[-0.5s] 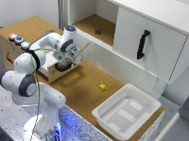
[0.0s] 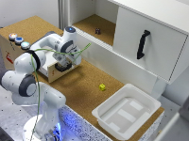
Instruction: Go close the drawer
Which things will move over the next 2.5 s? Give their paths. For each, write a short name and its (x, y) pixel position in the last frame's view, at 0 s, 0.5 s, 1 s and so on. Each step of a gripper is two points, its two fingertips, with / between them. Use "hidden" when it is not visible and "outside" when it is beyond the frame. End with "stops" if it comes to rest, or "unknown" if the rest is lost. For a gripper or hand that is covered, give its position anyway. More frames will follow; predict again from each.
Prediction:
gripper: (74, 64)/(66, 58) (74, 64)/(67, 58) (75, 66)/(68, 60) (75, 66)/(69, 61) (73, 64)/(71, 63) (73, 64)/(71, 63)

